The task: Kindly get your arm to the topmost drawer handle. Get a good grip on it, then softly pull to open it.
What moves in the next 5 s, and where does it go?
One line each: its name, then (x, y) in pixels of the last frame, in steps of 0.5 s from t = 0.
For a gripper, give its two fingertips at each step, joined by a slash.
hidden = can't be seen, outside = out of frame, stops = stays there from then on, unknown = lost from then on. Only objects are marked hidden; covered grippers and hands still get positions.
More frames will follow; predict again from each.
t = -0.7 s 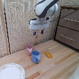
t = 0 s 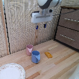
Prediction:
gripper: (44, 27)/(37, 28) (48, 23)/(41, 26) (51, 22)/(44, 26) (53, 22)/(48, 26) (56, 21)/(51, 27) (59, 20)/(55, 27) (62, 19)/(58, 26) (66, 18)/(63, 25) (72, 18)/(68, 25) (75, 18)/(71, 25) (74, 19)/(71, 25)

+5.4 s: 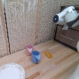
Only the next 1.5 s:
brown fabric drawer with light handle: (71, 20) (70, 20) (67, 23) (65, 24)
gripper: (74, 19)/(73, 22) (71, 20)/(71, 21) (65, 22)/(65, 23) (62, 24)/(62, 25)

